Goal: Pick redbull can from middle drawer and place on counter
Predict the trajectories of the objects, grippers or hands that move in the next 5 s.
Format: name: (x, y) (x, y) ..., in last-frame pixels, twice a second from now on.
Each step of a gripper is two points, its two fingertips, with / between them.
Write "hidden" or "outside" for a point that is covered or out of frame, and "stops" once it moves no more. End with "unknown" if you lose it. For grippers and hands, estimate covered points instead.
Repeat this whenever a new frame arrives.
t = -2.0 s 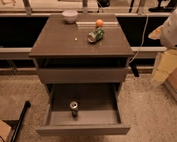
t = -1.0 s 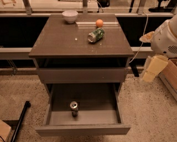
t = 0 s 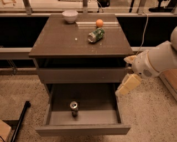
robot gripper: (117, 95)/(124, 59) (110, 97)/(117, 65) (104, 100)/(112, 69) (92, 102)/(99, 73) (82, 104)/(88, 78) (80, 104)/(86, 79) (76, 106)/(82, 82) (73, 110)/(79, 87) (70, 113)/(78, 92) (68, 115)/(77, 96) (68, 115)/(76, 100)

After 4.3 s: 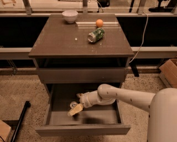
redbull can: (74, 109) (74, 109) (74, 109) (75, 109) (77, 105) (81, 95) (87, 82) (91, 58) (93, 38) (93, 34) (93, 30)
robot gripper: (69, 115)/(77, 95) (68, 115)/(76, 99) (69, 112)/(75, 101) (70, 109)/(74, 102) (72, 104)/(76, 97) (75, 94)/(79, 87) (80, 80)/(84, 72) (83, 57)/(87, 46) (84, 37)/(88, 26) (84, 32)/(88, 22) (84, 27)/(89, 19)

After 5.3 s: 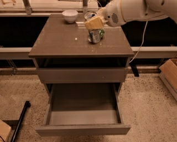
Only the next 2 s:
redbull can: (93, 27) (93, 29) (94, 32) (96, 36) (97, 39)
robot gripper: (84, 24)/(89, 17) (86, 25)/(90, 19) (87, 27)/(91, 21) (88, 28)/(93, 23) (88, 30)/(95, 24)

